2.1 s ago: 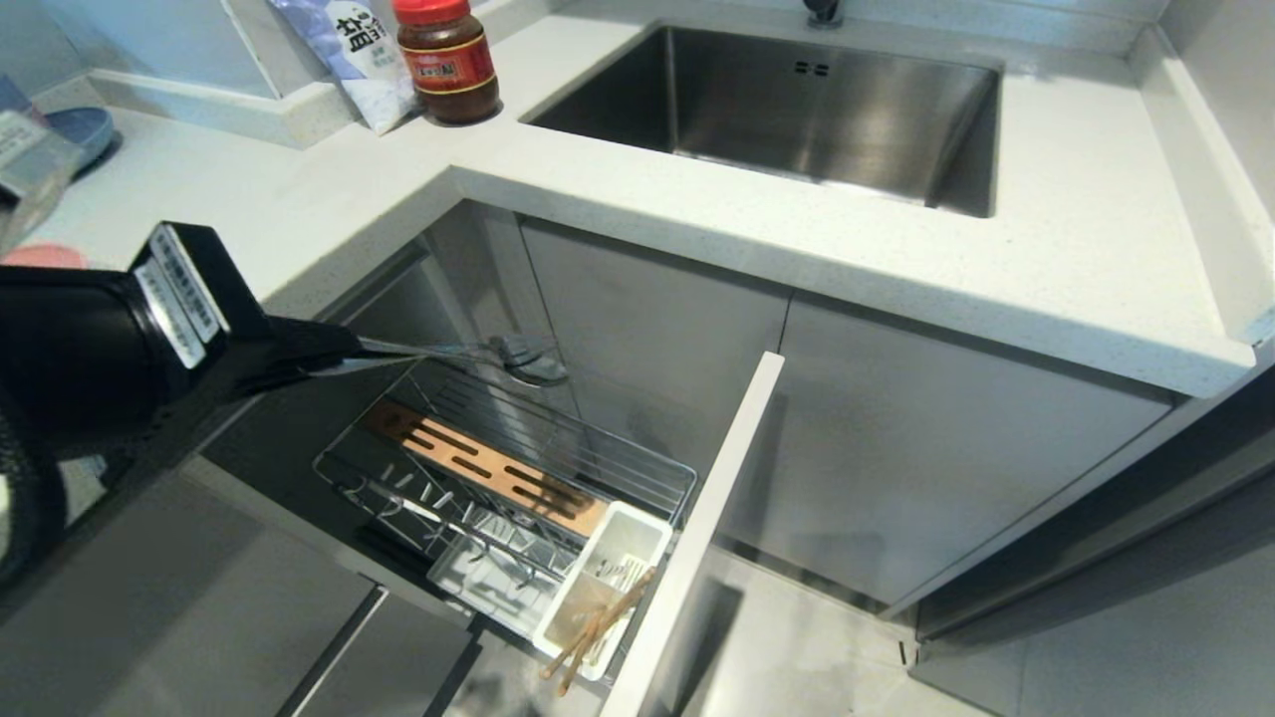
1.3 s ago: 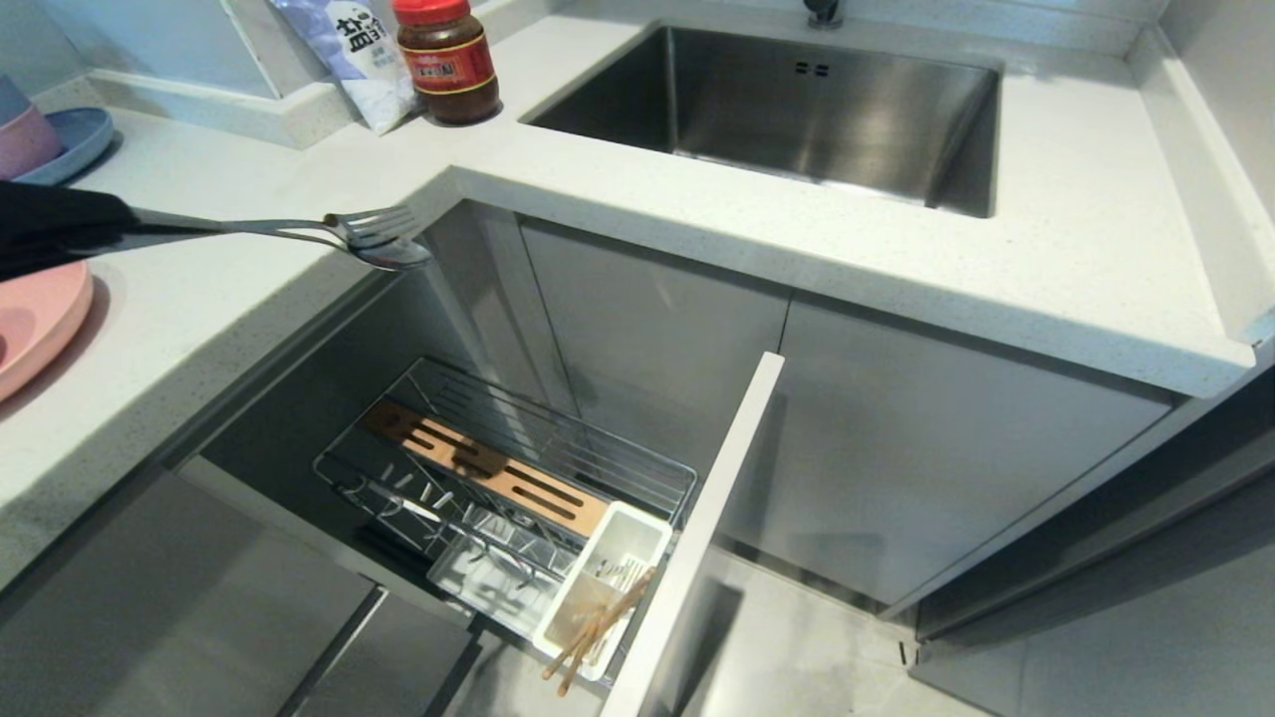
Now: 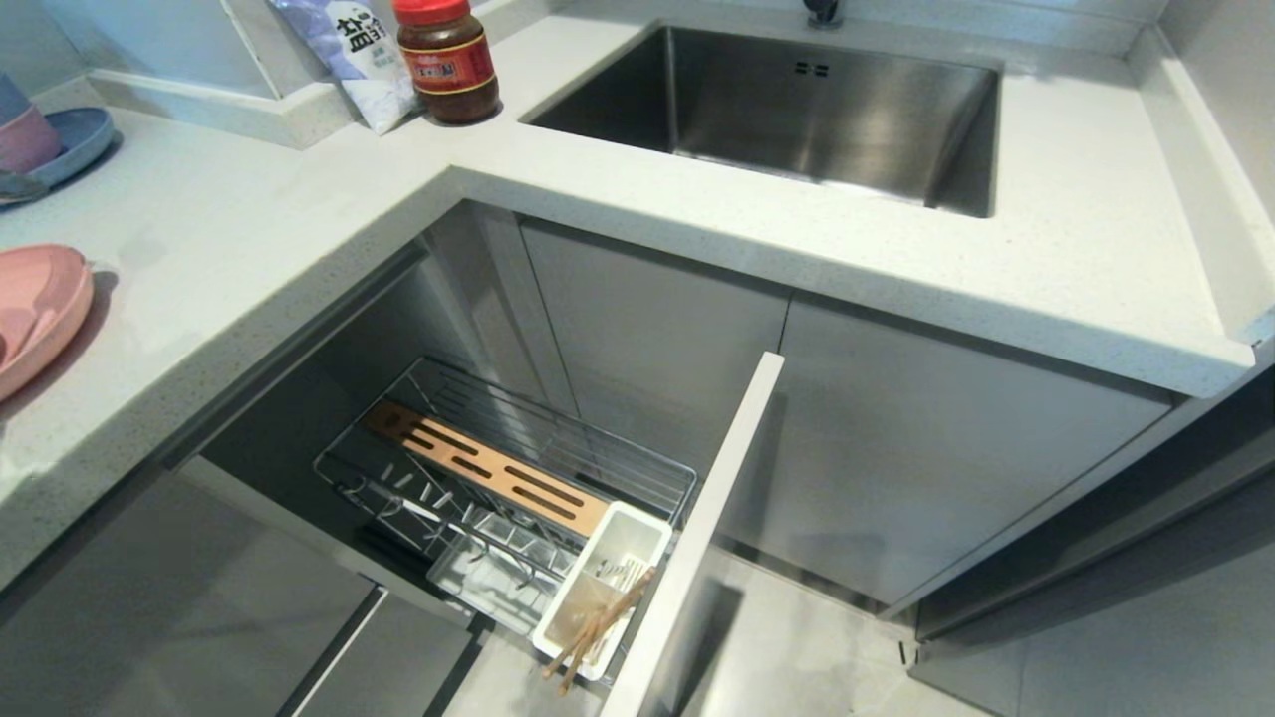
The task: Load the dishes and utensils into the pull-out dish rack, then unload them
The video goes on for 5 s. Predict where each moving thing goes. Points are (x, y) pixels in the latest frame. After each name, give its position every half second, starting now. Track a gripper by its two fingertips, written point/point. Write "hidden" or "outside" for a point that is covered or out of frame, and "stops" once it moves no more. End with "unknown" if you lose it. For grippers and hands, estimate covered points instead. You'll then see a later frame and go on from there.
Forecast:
metal fork: (0, 179) hidden hidden hidden (4, 253) (4, 255) (0, 331) (0, 334) (0, 335) (0, 335) hidden
metal spoon: (6, 187) (6, 219) (4, 225) (4, 250) (8, 268) (10, 275) (6, 311) (8, 309) (8, 309) (8, 309) hidden
robot's left gripper: outside outside outside outside outside outside outside outside outside outside (280, 241)/(282, 240)

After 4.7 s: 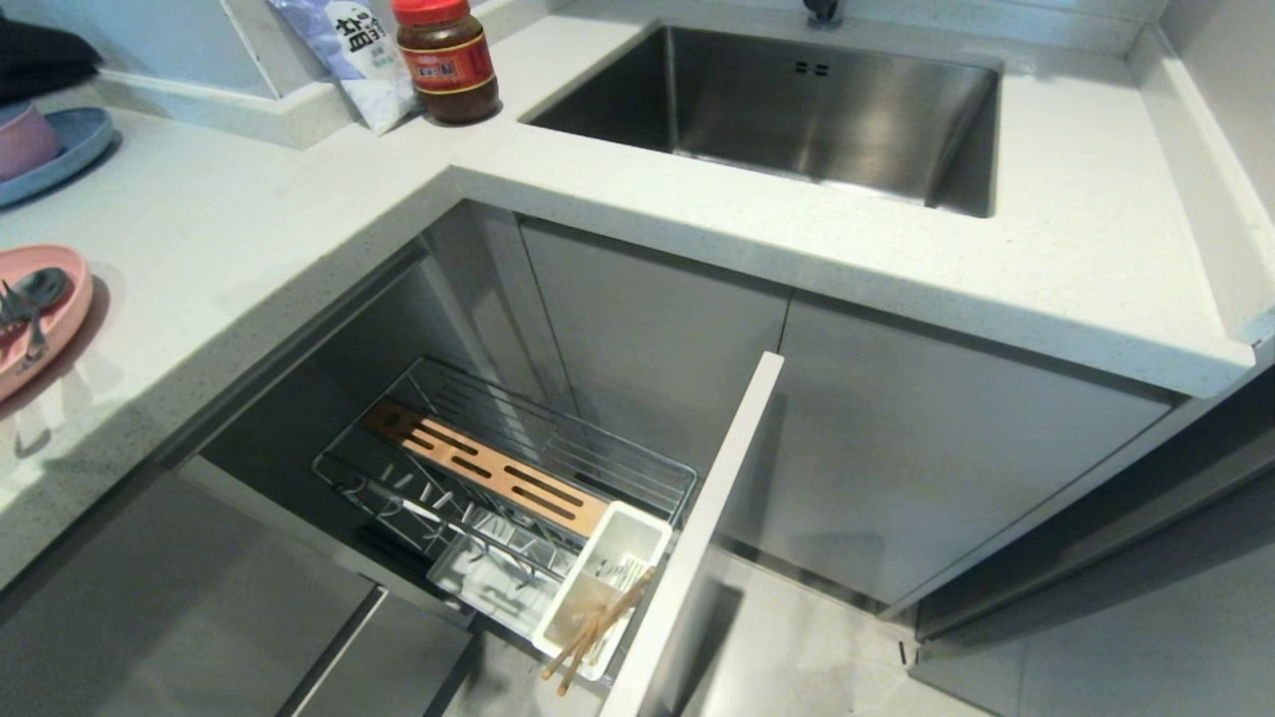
robot's left gripper: (79, 44)/(80, 41) (353, 401)/(355, 400) (404, 568)/(406, 568) (481, 625)/(483, 625) (485, 658)/(559, 661) (483, 685)/(583, 692) (480, 696)/(589, 705) (472, 686)/(583, 693) (462, 676)/(572, 680) (475, 689)/(586, 693) (480, 694)/(590, 698)

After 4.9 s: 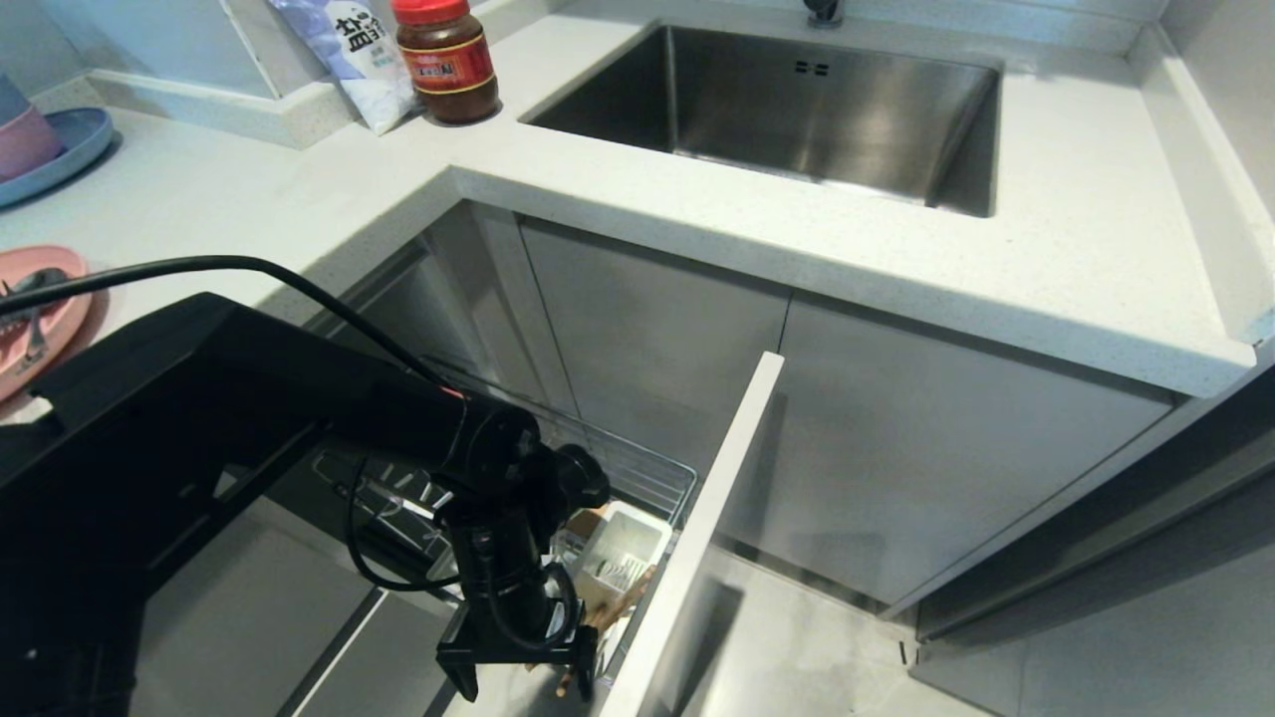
wooden chopstick: (592, 623) (594, 625) (587, 638) (573, 645) (552, 641) (537, 636) (516, 587) (494, 536) (389, 472) (239, 321) hidden
pair of wooden chopsticks: (592, 635) (592, 635) (586, 641) (576, 641) (564, 637) stops
robot's left gripper: (480, 694)/(590, 698) (509, 695)/(568, 696) (537, 701)/(557, 702) (522, 713)/(542, 714) (487, 706)/(509, 709) (465, 707)/(488, 711) (422, 701)/(444, 706) (375, 676)/(397, 682) (261, 630)/(285, 639) (56, 484)/(88, 489) outside

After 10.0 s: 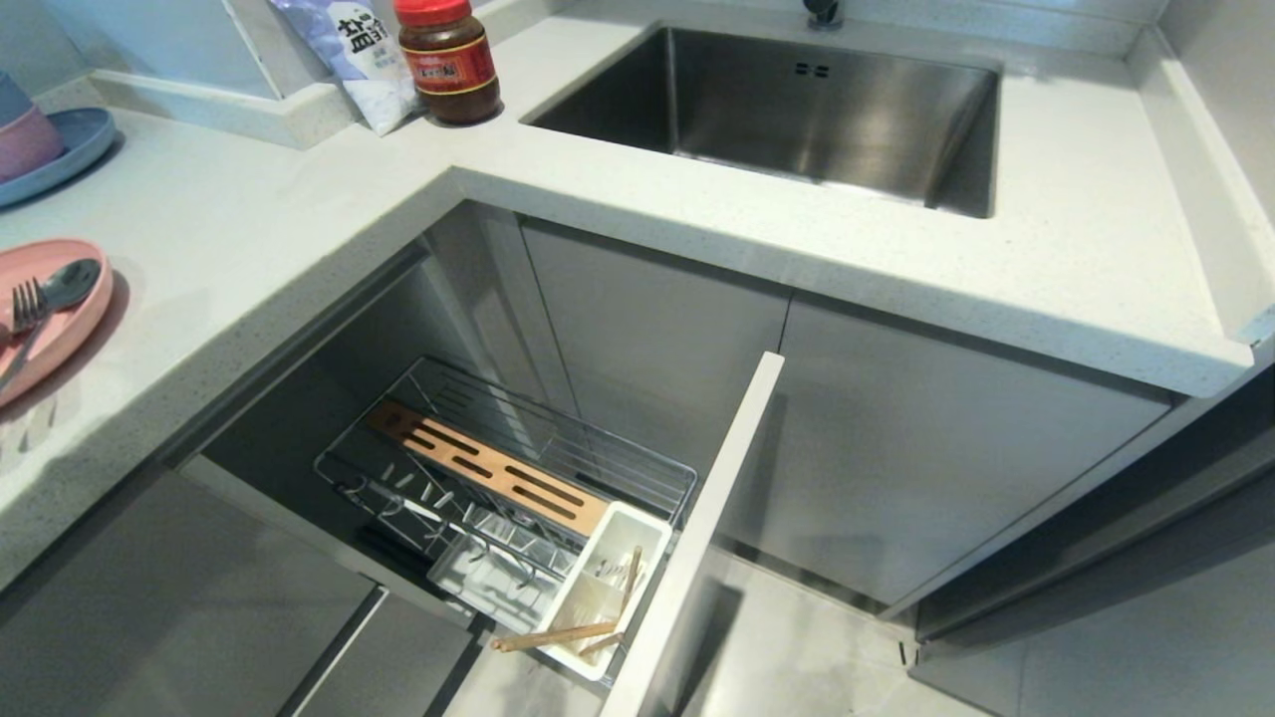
pair of wooden chopsticks: (560, 637) (560, 637) (560, 637) (560, 637) (560, 637) (557, 636) (511, 612) (457, 585) hidden hidden hidden
pull-out dish rack with grey front: (554, 522) (554, 522) (554, 522) (554, 522) (554, 522) (551, 521) (513, 504) (476, 486) (430, 462) (395, 444) (375, 432)
robot's left gripper: outside outside (531, 325)/(533, 324) (676, 530)/(678, 529) (713, 628)/(716, 628) (699, 628)/(701, 628) (649, 579)/(652, 579) (576, 506)/(578, 506) (485, 461)/(487, 461) (370, 431)/(373, 431) (345, 413)/(347, 413)

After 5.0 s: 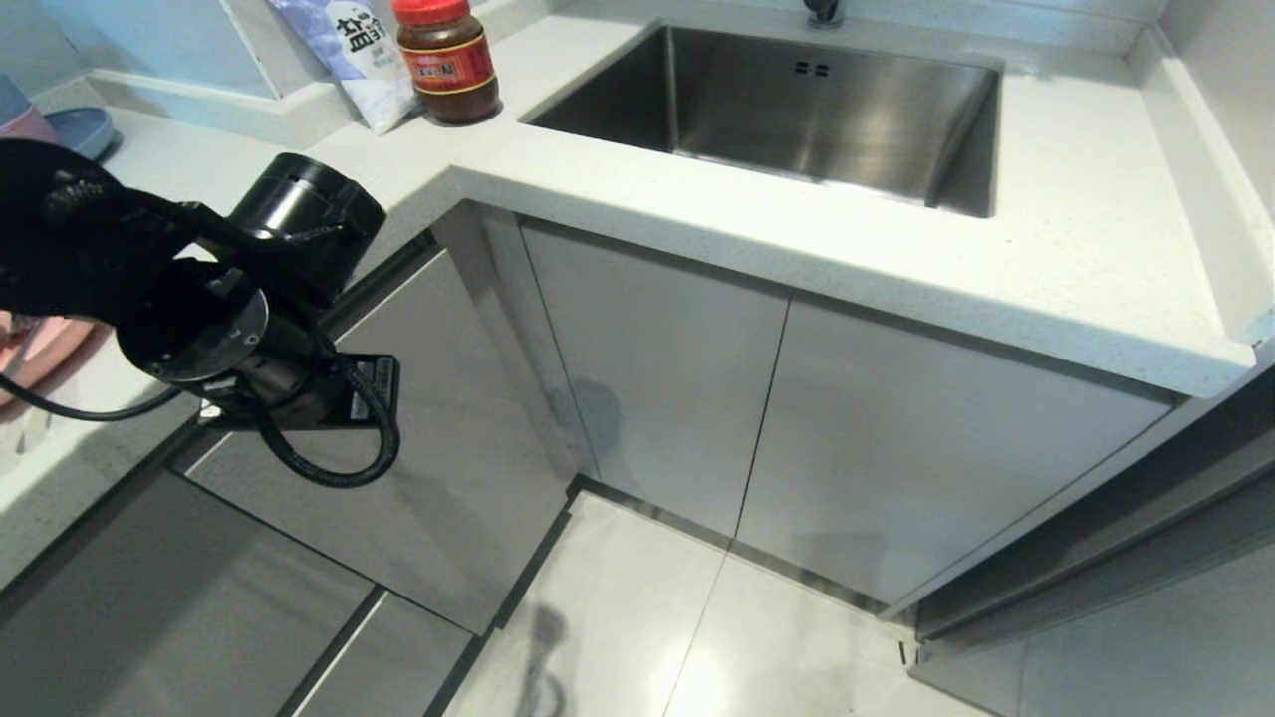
metal fork: (10, 333) hidden (10, 333) (10, 333) (10, 333) (10, 333) (10, 333) (70, 366) (145, 376) (204, 395) (249, 406)
metal spoon: (32, 311) hidden (32, 311) (32, 311) (32, 311) (32, 311) (32, 311) (103, 327) (171, 349) (226, 370) (269, 388)
wooden chopstick: hidden hidden hidden hidden hidden hidden hidden (4, 446) (16, 462) (72, 465) (114, 472)
pink plate: (16, 327) (16, 327) (16, 327) (16, 327) (16, 327) (16, 327) (16, 327) (50, 349) (122, 366) (183, 383) (225, 400)
pull-out dish rack with grey front: (375, 432) (370, 429) (369, 428) (369, 428) (369, 428) (369, 428) (369, 428) (400, 452) (424, 486) (444, 516) (458, 542)
robot's left gripper: (345, 413)/(347, 413) (363, 376)/(365, 375) outside outside outside outside stops

